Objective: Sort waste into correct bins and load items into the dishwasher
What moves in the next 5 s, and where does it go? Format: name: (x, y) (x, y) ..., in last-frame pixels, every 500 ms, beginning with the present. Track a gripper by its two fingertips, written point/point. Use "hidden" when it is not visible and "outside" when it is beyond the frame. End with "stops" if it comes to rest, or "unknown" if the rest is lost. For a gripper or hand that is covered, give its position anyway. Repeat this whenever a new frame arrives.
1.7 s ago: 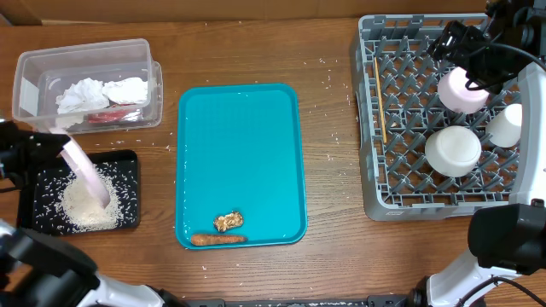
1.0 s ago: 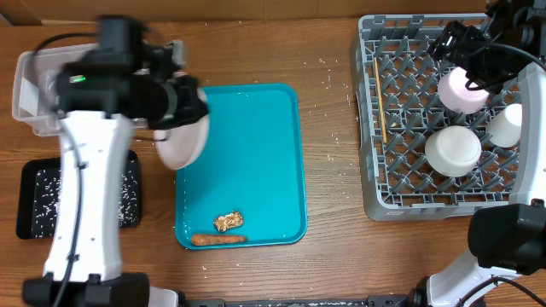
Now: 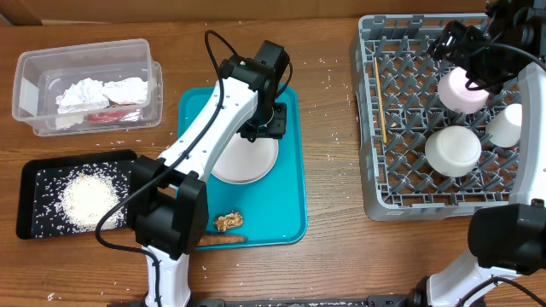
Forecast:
pale pink plate: (240, 148) (240, 148) (240, 148) (240, 148) (240, 148) (241, 149) (261, 136) (319, 57) hidden (415, 51) (412, 55)
robot's left gripper: (259, 135)/(276, 135) (226, 95)/(249, 92) (96, 102)/(132, 69) (72, 113)/(111, 81) (63, 112)/(107, 86) (63, 112)/(107, 87) (63, 112)/(107, 87) (62, 112)/(107, 87) (61, 107)/(106, 82) stops
robot's right gripper: (429, 51)/(467, 73) (424, 54)/(461, 78) (335, 71)/(371, 87) (264, 134)/(299, 133) (265, 158)/(291, 156) (271, 160)/(284, 159) (278, 149)/(278, 149) (354, 57)/(354, 57) (458, 32)/(458, 32) (451, 48)/(451, 48) (436, 57)/(460, 59)

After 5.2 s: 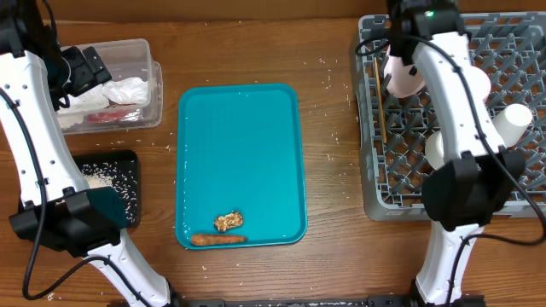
golden brown food scrap: (228, 222) (228, 222) (228, 222) (228, 222) (228, 222) (228, 222) (228, 222) (225, 212) (223, 202) (209, 185) (135, 188)
robot's left gripper: (61, 107)/(105, 82) (130, 88)/(161, 60) (220, 94)/(261, 82) (154, 158)/(208, 143) (192, 197)/(237, 186) (202, 223)/(243, 212) (205, 228)/(244, 218) (213, 230)/(242, 221) (216, 229)/(242, 221) (202, 196)/(227, 183) (109, 191)/(131, 167)
robot's right gripper: (416, 47)/(460, 54) (369, 27)/(416, 44) (362, 49)/(406, 66) (374, 53)/(422, 69) stops

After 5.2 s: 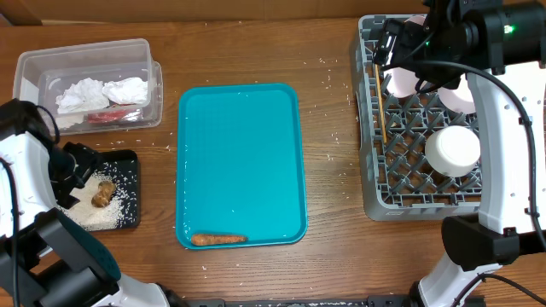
orange carrot: (218, 240) (218, 240) (218, 240) (218, 240) (218, 240) (218, 240) (218, 240) (218, 238) (225, 224) (230, 216) (226, 203)
robot's left gripper: (82, 200)/(103, 171) (110, 192)/(129, 164) (167, 195)/(192, 170) (145, 223)/(178, 195) (160, 263)/(176, 214) (195, 263)/(205, 218) (212, 249)/(221, 208) (210, 248)/(216, 209) (209, 231)/(213, 198) (215, 219)/(223, 189) (216, 220)/(223, 201)

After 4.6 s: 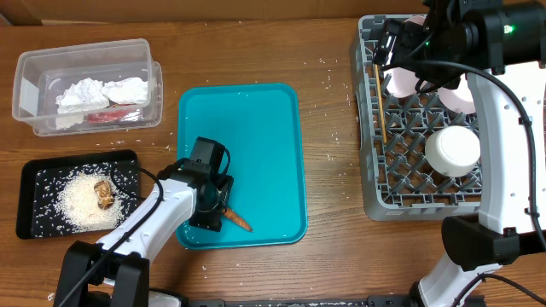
orange carrot: (230, 215) (225, 200) (221, 185) (172, 165) (109, 177) (97, 185) (103, 166) stops
robot's left gripper: (215, 222)/(224, 192) (216, 218)/(223, 202) (218, 199)/(223, 188) (159, 162)/(161, 154) (102, 184)/(101, 174) (91, 192)/(92, 182) (92, 176)/(93, 159) (99, 192)/(99, 150) (103, 231)/(115, 182) (122, 263)/(137, 213) (121, 261)/(136, 211)

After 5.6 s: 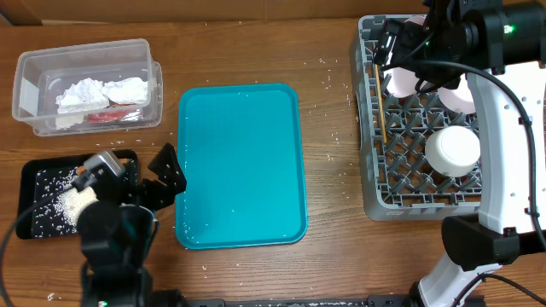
robot's left gripper: (133, 165)/(169, 147) (136, 182)/(171, 168) (134, 188)/(173, 175) stops
robot's right gripper: (375, 53)/(423, 69) (375, 53)/(423, 69) (375, 53)/(423, 69) (375, 53)/(423, 69) (375, 53)/(423, 69) (378, 53)/(426, 67) (444, 52)/(507, 70) (501, 84)/outside (469, 132)/(512, 164) (449, 155)/(484, 176) (432, 159)/(472, 170)

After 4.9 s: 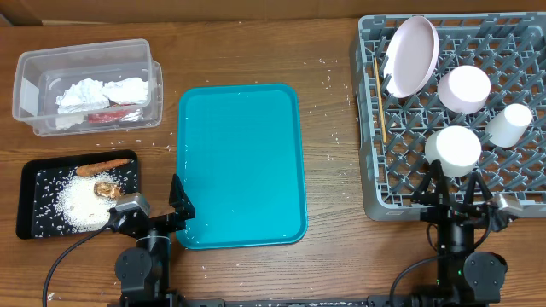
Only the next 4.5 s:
robot's right gripper: (434, 160)/(474, 172) (424, 161)/(464, 170) (417, 165)/(459, 175) (412, 167)/(458, 173) (410, 168)/(456, 173) (408, 169)/(457, 172) stops

